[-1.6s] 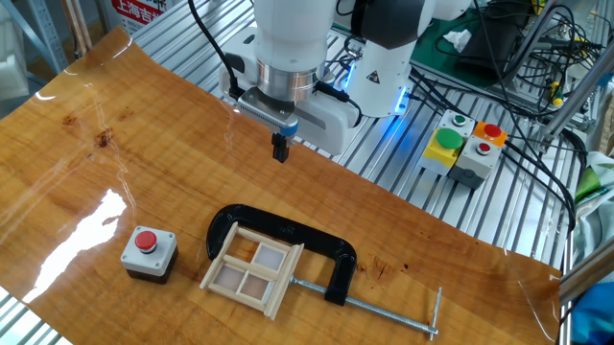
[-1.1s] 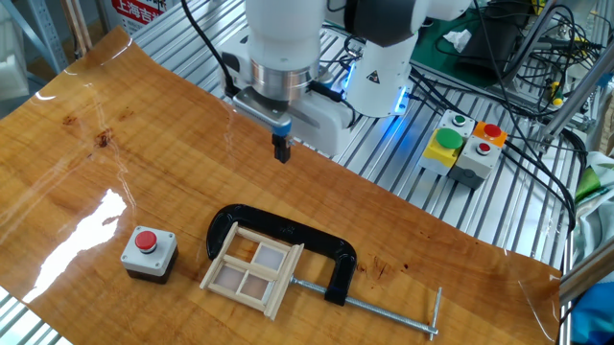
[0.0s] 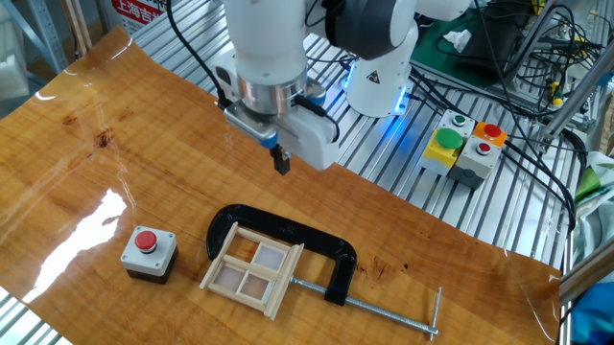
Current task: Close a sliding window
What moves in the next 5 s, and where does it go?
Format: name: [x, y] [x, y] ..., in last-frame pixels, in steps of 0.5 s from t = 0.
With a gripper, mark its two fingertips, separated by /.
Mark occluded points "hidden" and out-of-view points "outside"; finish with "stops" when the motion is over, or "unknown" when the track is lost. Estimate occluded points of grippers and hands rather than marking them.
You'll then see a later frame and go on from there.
gripper: [282, 170]/[282, 170] [277, 183]/[277, 183] [275, 188]/[275, 188] [275, 188]/[275, 188] [275, 187]/[275, 187] [275, 187]/[275, 187] [277, 191]/[277, 191] [277, 205]/[277, 205] [275, 220]/[275, 220] [274, 230]/[274, 230] [271, 241]/[271, 241]

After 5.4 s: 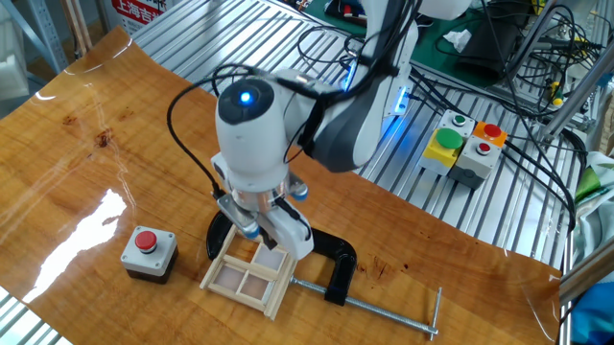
wood-framed sliding window pane: [269, 258] [269, 258] [269, 258] [269, 258] [269, 258] [268, 258] [266, 257] [260, 255] [254, 253] [251, 251] [247, 250]
gripper: [270, 245]/[270, 245] [270, 254]/[270, 254] [270, 257]/[270, 257] [264, 258]/[264, 258] [263, 259]/[263, 259] [263, 259]/[263, 259] [257, 257]/[257, 257] [251, 253]/[251, 253] [246, 249]/[246, 249] [242, 247]/[242, 247] [234, 243]/[234, 243]

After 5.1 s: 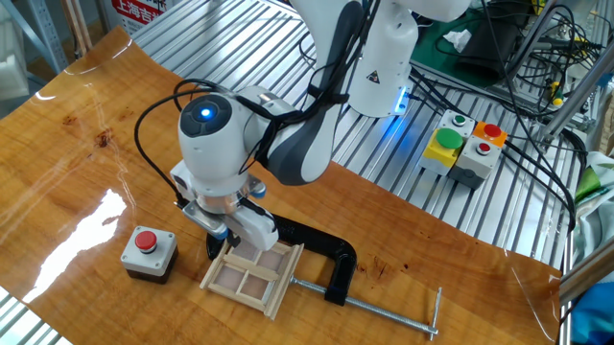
gripper: [234, 243]/[234, 243] [234, 242]/[234, 242] [244, 246]/[244, 246] [255, 249]/[255, 249] [264, 253]/[264, 253] [268, 257]/[268, 257] [267, 258]/[267, 258] [265, 257]/[265, 257] [262, 256]/[262, 256] [263, 255]/[263, 255] [265, 245]/[265, 245]

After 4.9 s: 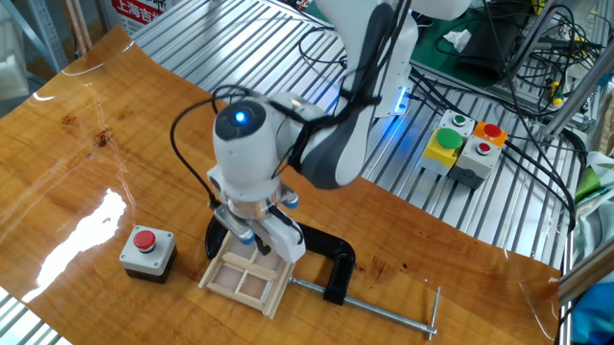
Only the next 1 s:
gripper: [264, 252]/[264, 252] [264, 235]/[264, 235] [258, 219]/[258, 219]

